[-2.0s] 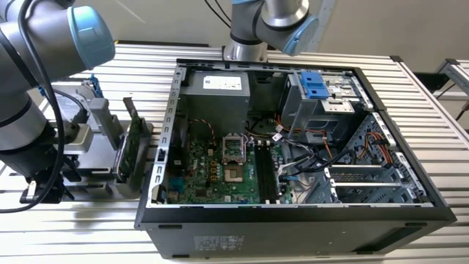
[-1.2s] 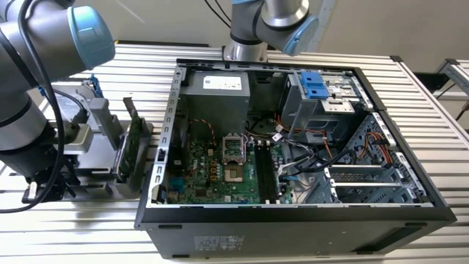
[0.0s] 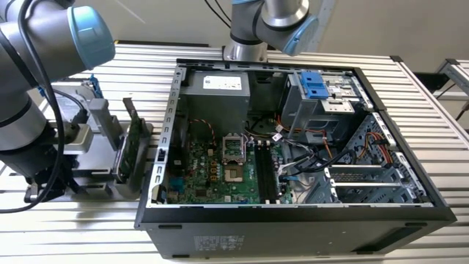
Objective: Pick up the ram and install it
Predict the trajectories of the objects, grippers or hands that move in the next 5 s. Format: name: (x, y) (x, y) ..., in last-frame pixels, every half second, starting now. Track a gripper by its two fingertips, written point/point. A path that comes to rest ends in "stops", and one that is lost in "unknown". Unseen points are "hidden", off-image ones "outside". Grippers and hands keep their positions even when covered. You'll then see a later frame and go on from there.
RAM stick: (67, 188) (67, 188) (67, 188) (66, 187) (65, 186) (64, 185) (62, 183) (61, 182) (60, 181) stops
gripper: (70, 191)/(70, 191) (70, 191)/(70, 191) (69, 191)/(69, 191) (69, 190)/(69, 190) (68, 189)/(68, 189) (67, 188)/(67, 188) (65, 187)/(65, 187) (64, 185)/(64, 185) stops

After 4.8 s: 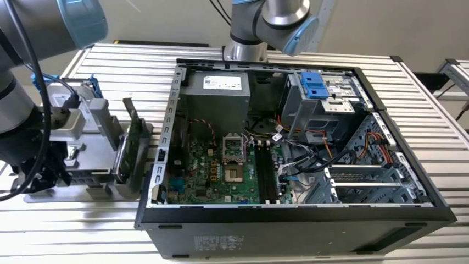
RAM stick: (59, 180) (58, 179) (57, 178) (56, 177) (55, 176) (54, 175) (54, 174) (53, 173) stops
gripper: (62, 183)/(62, 183) (61, 182)/(61, 182) (60, 181)/(60, 181) (59, 180)/(59, 180) (58, 179)/(58, 179) (57, 178)/(57, 178) (56, 177)/(56, 177) (55, 176)/(55, 176) stops

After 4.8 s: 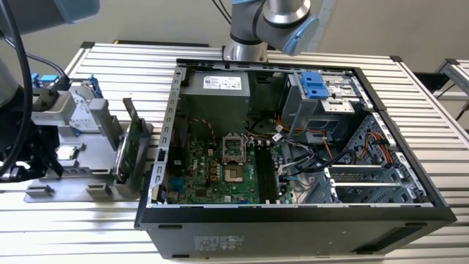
RAM stick: (51, 172) (50, 171) (50, 170) (49, 168) (48, 167) (47, 166) (46, 165) (45, 164) (44, 163) stops
gripper: (54, 174)/(54, 174) (53, 173)/(53, 173) (51, 171)/(51, 171) (50, 170)/(50, 170) (49, 169)/(49, 169) (48, 168)/(48, 168) (47, 167)/(47, 167) (46, 166)/(46, 166) (45, 165)/(45, 165) stops

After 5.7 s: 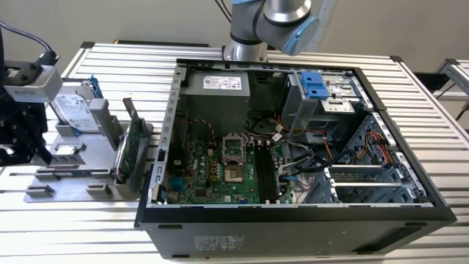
RAM stick: (40, 159) (39, 158) (38, 157) (37, 155) (36, 154) (35, 152) (33, 151) (32, 149) (31, 147) (29, 145) (27, 143)
gripper: (42, 161)/(42, 161) (41, 160)/(41, 160) (40, 159)/(40, 159) (38, 158)/(38, 158) (37, 156)/(37, 156) (35, 154)/(35, 154) (33, 152)/(33, 152) (32, 150)/(32, 150) (30, 148)/(30, 148) (28, 147)/(28, 147) (26, 145)/(26, 145)

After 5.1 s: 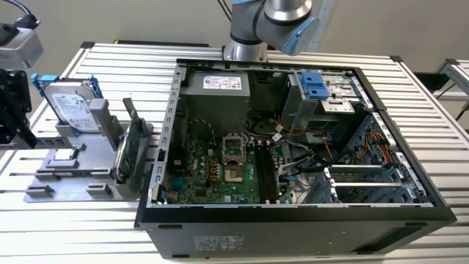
RAM stick: (27, 143) (25, 141) (24, 140) (22, 137) (20, 135) (19, 133) (16, 132) (15, 129) (13, 127) (11, 125) (9, 123)
gripper: (26, 144)/(26, 144) (24, 143)/(24, 143) (22, 141)/(22, 141) (21, 139)/(21, 139) (19, 137)/(19, 137) (17, 135)/(17, 135) (15, 133)/(15, 133) (13, 131)/(13, 131) (11, 128)/(11, 128) (9, 126)/(9, 126) (7, 124)/(7, 124)

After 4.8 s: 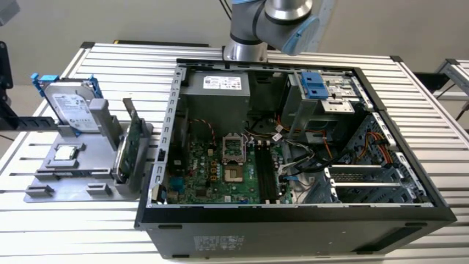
RAM stick: (10, 123) (8, 122) (6, 120) (4, 117) (3, 115) (1, 113) (1, 111) (1, 109) (0, 107) (0, 105) (0, 103)
gripper: (8, 125)/(8, 125) (6, 123)/(6, 123) (4, 121)/(4, 121) (2, 118)/(2, 118) (0, 116)/(0, 116) outside outside outside outside outside outside

